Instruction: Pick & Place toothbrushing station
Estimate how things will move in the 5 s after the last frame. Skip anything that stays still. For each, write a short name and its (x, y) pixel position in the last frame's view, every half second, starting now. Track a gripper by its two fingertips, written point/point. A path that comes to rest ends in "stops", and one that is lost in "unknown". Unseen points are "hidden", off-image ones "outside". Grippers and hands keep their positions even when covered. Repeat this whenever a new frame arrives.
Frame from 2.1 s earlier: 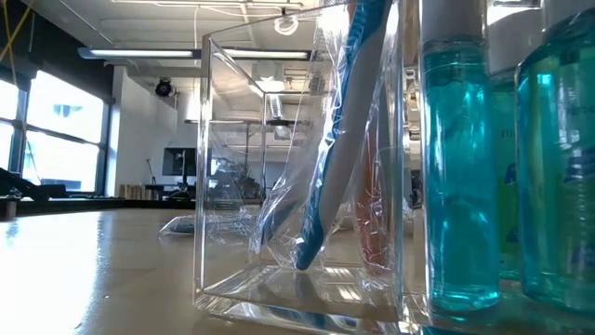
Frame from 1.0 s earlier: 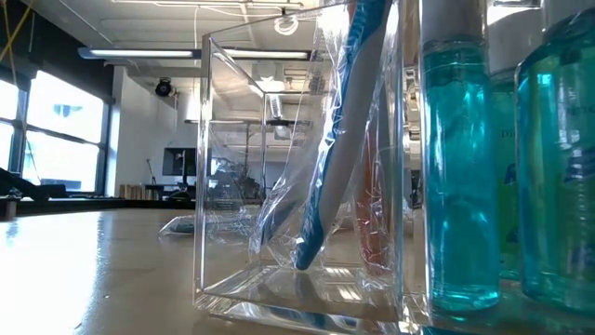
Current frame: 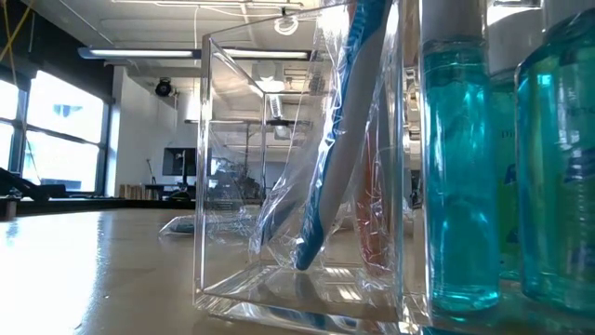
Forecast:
clear acrylic organizer: (400, 167) (400, 167) (400, 167) (400, 167) (400, 167) (400, 167) (400, 167) (400, 167) (401, 168) (409, 170) (416, 171)
wrapped blue and white toothbrush: (348, 116) (348, 116) (348, 116) (348, 116) (349, 116) (350, 116) (350, 116) (351, 116) (353, 116) (360, 116) (366, 116)
teal mouthwash bottle: hidden hidden hidden hidden (500, 7) (498, 31) (495, 68) (492, 103) (491, 127) (492, 136) (493, 144)

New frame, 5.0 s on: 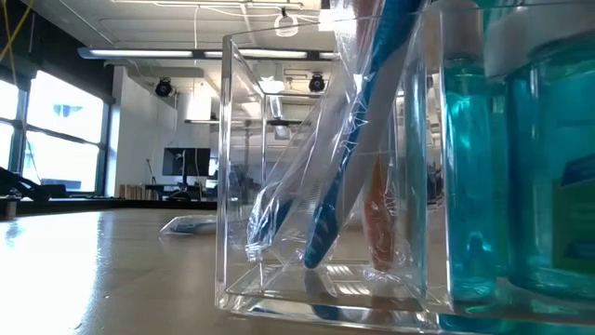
teal mouthwash bottle: (493, 144) (483, 149) (468, 149) stops
teal mouthwash bottle: (468, 154) (491, 155) (478, 155) stops
left gripper: outside outside outside outside outside (166, 105)/(178, 97) (200, 165)/(208, 158) (200, 183)/(209, 177) (203, 211)/(214, 204) (221, 227)/(230, 220) (235, 221)/(241, 216)

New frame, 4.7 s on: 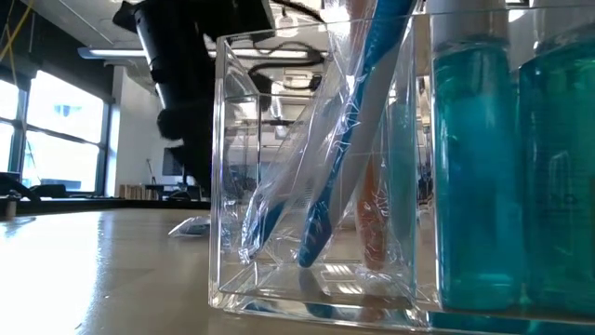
wrapped orange and white toothbrush: (243, 225) (243, 225) (242, 225) (241, 225) (240, 225) (236, 223) (230, 220) (232, 48) hidden hidden hidden
left gripper: (232, 228)/(238, 221) (237, 216)/(244, 212) (240, 212)/(247, 208) (238, 218)/(245, 214) (237, 225)/(243, 220) (233, 225)/(239, 221) (228, 221)/(233, 218) (239, 48)/(246, 44) outside outside outside

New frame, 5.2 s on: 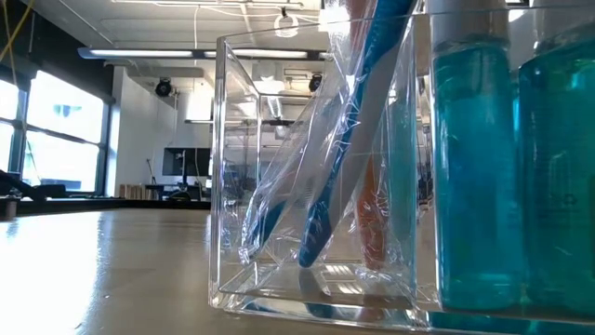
left gripper: outside outside outside outside outside outside (255, 26)/(261, 17) (253, 29)/(258, 20) (251, 32)/(257, 23) stops

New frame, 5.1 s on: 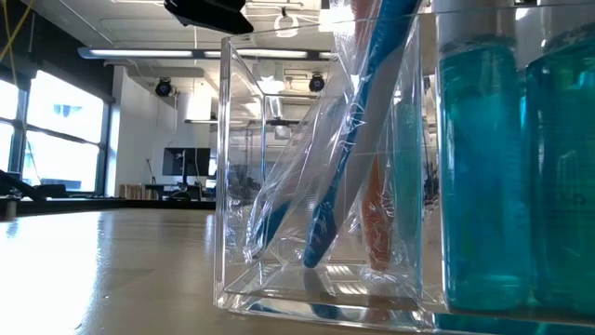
left gripper: (248, 35)/(254, 28) (241, 45)/(247, 37) (237, 51)/(242, 42) (233, 56)/(239, 47) (232, 62)/(237, 54) (230, 68)/(236, 61) (236, 84)/(243, 76) (270, 37)/(277, 30) outside outside outside

